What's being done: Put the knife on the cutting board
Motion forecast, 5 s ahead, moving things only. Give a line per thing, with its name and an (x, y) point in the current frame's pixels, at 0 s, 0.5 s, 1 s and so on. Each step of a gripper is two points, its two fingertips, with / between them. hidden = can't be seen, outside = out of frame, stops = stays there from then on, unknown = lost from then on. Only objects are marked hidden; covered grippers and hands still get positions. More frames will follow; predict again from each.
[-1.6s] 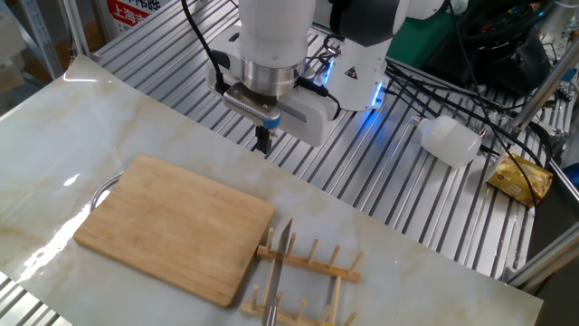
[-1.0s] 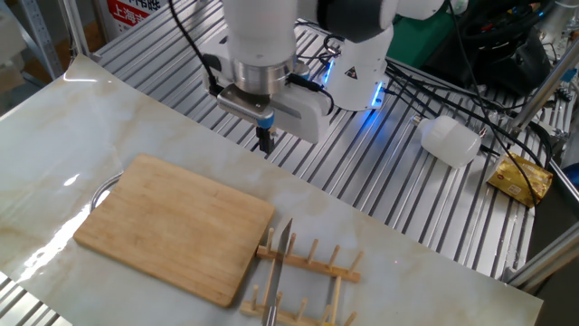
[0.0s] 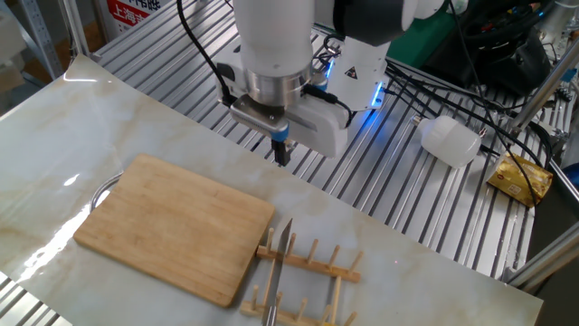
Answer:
gripper: (283, 164)/(283, 164) (286, 173)/(286, 173) (288, 175)/(288, 175) (288, 174)/(288, 174) (288, 180)/(288, 180) (288, 180)/(288, 180) (288, 180)/(288, 180) (266, 179)/(312, 202) (266, 205)/(312, 227) (268, 230)/(313, 251) (265, 258)/(310, 276)

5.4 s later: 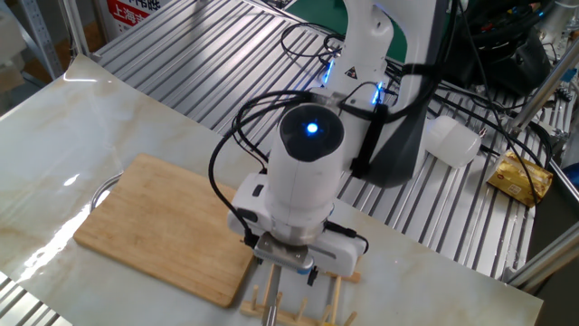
gripper: (264, 262)/(308, 280) (264, 265)/(308, 283) (264, 265)/(307, 283) (265, 261)/(308, 282) (262, 270)/(304, 289) (262, 268)/(304, 287) (261, 267)/(303, 284) (261, 268)/(303, 284) (261, 268)/(303, 284) (261, 268)/(303, 284) (281, 276)/(281, 276)

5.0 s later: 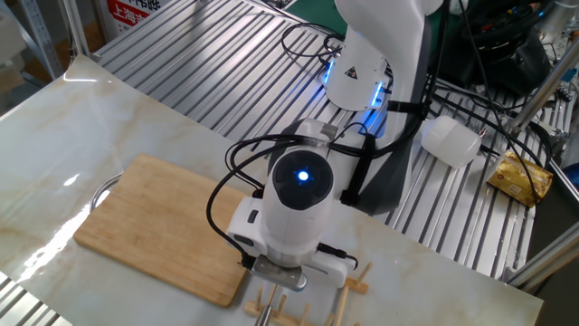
steel cleaver knife: (276, 287) (273, 282) (271, 278) (263, 269) (251, 263) (230, 264) (217, 264) (202, 268) stops
gripper: (281, 276)/(281, 277) (279, 274)/(280, 274) (279, 264)/(279, 264) (276, 253)/(276, 253) (264, 244)/(264, 244) (246, 240)/(246, 240) (228, 240)/(229, 240) (215, 246)/(216, 246) stops

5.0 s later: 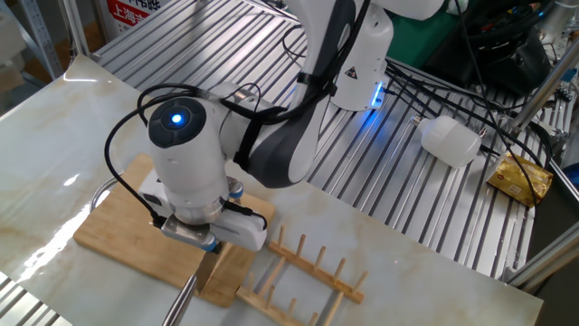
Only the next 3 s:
gripper: (216, 249)/(216, 250) (214, 252)/(214, 252) (214, 252)/(214, 252) (214, 252)/(214, 252) (194, 246)/(233, 262) (192, 251)/(231, 267) (199, 248)/(239, 265)

